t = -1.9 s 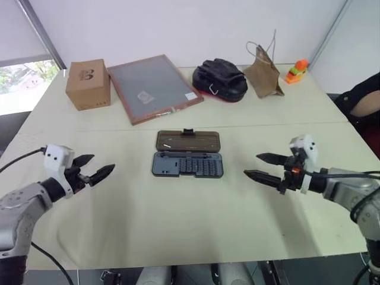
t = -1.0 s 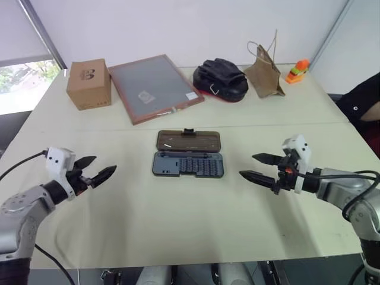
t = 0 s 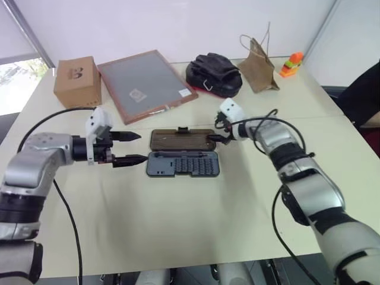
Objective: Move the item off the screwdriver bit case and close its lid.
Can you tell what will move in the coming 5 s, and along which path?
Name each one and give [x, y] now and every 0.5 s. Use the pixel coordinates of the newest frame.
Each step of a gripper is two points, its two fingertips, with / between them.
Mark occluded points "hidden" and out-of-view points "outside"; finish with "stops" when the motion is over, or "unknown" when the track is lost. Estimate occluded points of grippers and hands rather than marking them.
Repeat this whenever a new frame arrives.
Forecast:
screwdriver bit case with translucent lid: [183, 153] [184, 156] [190, 168] [194, 174] [194, 183] [193, 186] stops
left gripper: [141, 137]/[148, 158] [133, 142]/[144, 162] [131, 143]/[144, 163] [136, 149]/[147, 169] [140, 150]/[151, 170] [141, 151]/[152, 171] [143, 152]/[153, 169] [147, 152]/[153, 163] [166, 186]/[168, 190] [171, 199]/[171, 201] [172, 201]/[173, 203]
right gripper: [210, 133]/[207, 137] [208, 135]/[206, 138] [210, 142]/[209, 144] [221, 148]/[220, 151] [223, 156]/[222, 158] [221, 157]/[220, 159] [218, 154]/[214, 162] [221, 140]/[213, 156] [227, 140]/[217, 153] [227, 149]/[216, 162] [220, 157]/[217, 162]

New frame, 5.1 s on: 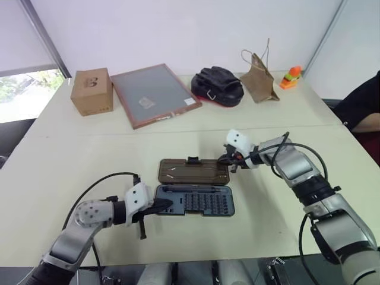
screwdriver bit case with translucent lid: [195, 186] [195, 183] [195, 182] [194, 180] [192, 178] [193, 182] [192, 193] stops
left gripper: [172, 201]/[173, 203] [172, 200]/[173, 202] [158, 172]/[159, 174] [140, 137]/[141, 138] [164, 151]/[165, 153] [170, 160]/[171, 162] [172, 176]/[173, 178] [172, 131]/[173, 133] [190, 166]/[191, 168] [194, 172]/[194, 174] [198, 178]/[196, 179]
right gripper: [218, 159]/[217, 161] [220, 150]/[219, 153] [222, 150]/[221, 153] [221, 148]/[221, 151] [221, 143]/[219, 150] [231, 119]/[221, 141] [245, 100]/[239, 107] [205, 165]/[202, 174] [193, 222]/[193, 225] [190, 216]/[190, 219] [188, 211]/[188, 214]

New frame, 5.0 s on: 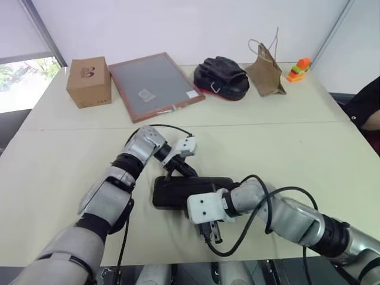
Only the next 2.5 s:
screwdriver bit case with translucent lid: [194, 194] [189, 190] [188, 191] [183, 193] [189, 193] [197, 192]
left gripper: [198, 178]/[196, 179] [194, 175]/[192, 176] [191, 175]/[189, 176] [185, 176]/[183, 178] [192, 172]/[190, 174] [202, 166]/[202, 168]
right gripper: [188, 211]/[188, 214] [186, 207]/[186, 210] [185, 207]/[185, 210] [181, 209]/[181, 212] [193, 204]/[193, 208] [210, 198]/[209, 202]

